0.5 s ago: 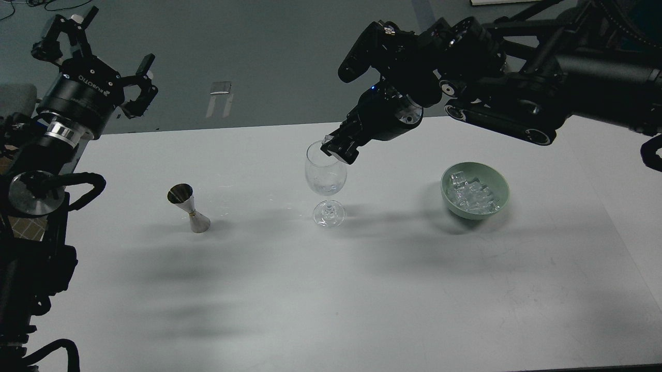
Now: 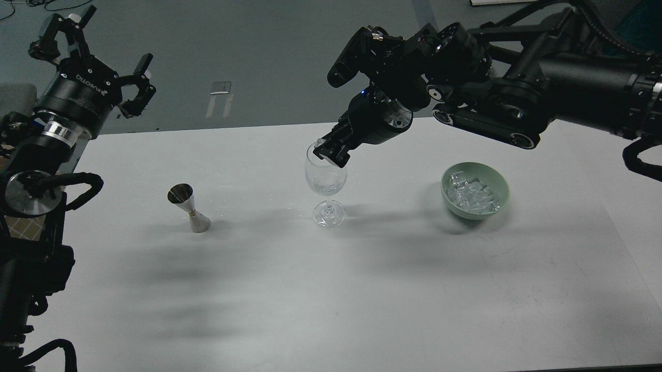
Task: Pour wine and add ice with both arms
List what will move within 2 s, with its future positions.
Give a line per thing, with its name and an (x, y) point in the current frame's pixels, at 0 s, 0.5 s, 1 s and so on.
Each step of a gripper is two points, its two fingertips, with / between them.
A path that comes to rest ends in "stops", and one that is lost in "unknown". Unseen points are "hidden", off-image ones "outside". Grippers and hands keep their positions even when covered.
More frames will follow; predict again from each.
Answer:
clear ice cube: (321, 147) (314, 153) (323, 176) (326, 185) (326, 185)
robot's right gripper: (323, 155)/(326, 150) (314, 161)/(322, 149) (308, 127)/(318, 113) outside outside

